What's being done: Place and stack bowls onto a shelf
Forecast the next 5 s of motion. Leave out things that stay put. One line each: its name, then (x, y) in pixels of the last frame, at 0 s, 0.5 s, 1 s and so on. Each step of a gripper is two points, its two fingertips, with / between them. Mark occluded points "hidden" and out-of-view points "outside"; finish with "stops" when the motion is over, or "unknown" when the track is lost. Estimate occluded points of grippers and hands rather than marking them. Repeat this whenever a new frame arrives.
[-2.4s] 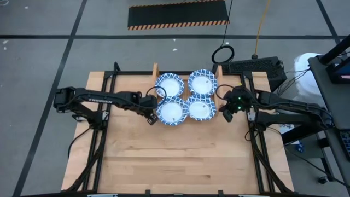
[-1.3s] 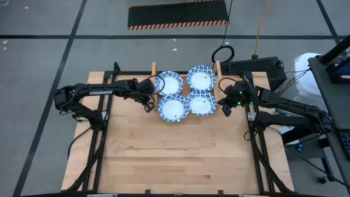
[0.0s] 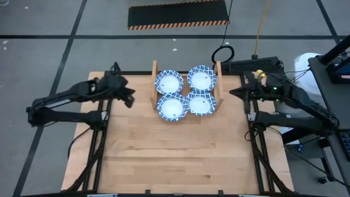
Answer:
robot's left gripper: (135, 91)/(135, 91) (121, 88)/(121, 89) (118, 90)/(118, 90) (116, 86)/(116, 87) (103, 91)/(103, 91) (95, 94)/(95, 95) (105, 95)/(106, 95) (113, 98)/(113, 98) stops
robot's right gripper: (228, 92)/(228, 92) (242, 87)/(242, 87) (245, 86)/(245, 86) (231, 86)/(231, 86) (228, 88)/(228, 88) (228, 87)/(228, 87) (222, 88)/(222, 88) (218, 95)/(218, 95) (222, 96)/(222, 96) (225, 96)/(225, 96) (225, 98)/(225, 98)

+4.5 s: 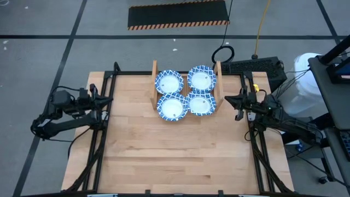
robot's left gripper: (114, 99)/(114, 99) (114, 99)/(114, 99) (114, 99)/(114, 99) (113, 98)/(113, 98) (132, 100)/(132, 101) (136, 105)/(137, 105) (137, 107)/(137, 108) (133, 108)/(133, 109) (133, 108)/(133, 109) (136, 110)/(136, 110) (136, 110)/(136, 111)
robot's right gripper: (225, 97)/(225, 97) (225, 98)/(225, 98) (222, 99)/(222, 99) (221, 102)/(221, 102) stops

